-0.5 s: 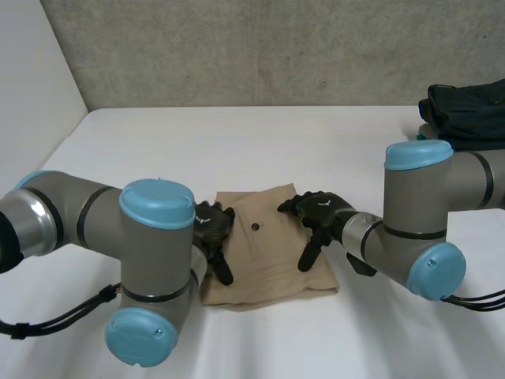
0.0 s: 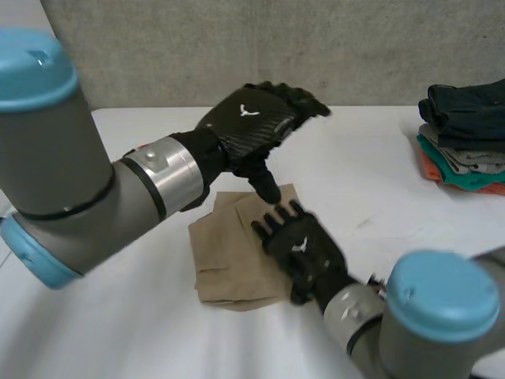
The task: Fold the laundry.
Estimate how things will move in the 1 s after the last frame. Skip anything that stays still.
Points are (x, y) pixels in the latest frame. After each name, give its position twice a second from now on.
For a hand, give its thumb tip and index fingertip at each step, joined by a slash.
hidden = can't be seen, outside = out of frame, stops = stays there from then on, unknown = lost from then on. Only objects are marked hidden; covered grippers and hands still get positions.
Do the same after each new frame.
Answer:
folded tan garment: (260, 249) (264, 227) (276, 146)
left black-gloved robot hand: (274, 199)/(327, 112) (277, 219)/(342, 135) (270, 197)/(325, 103)
right black-gloved robot hand: (297, 300)/(254, 224) (282, 259)/(253, 194) (304, 158)/(294, 107)

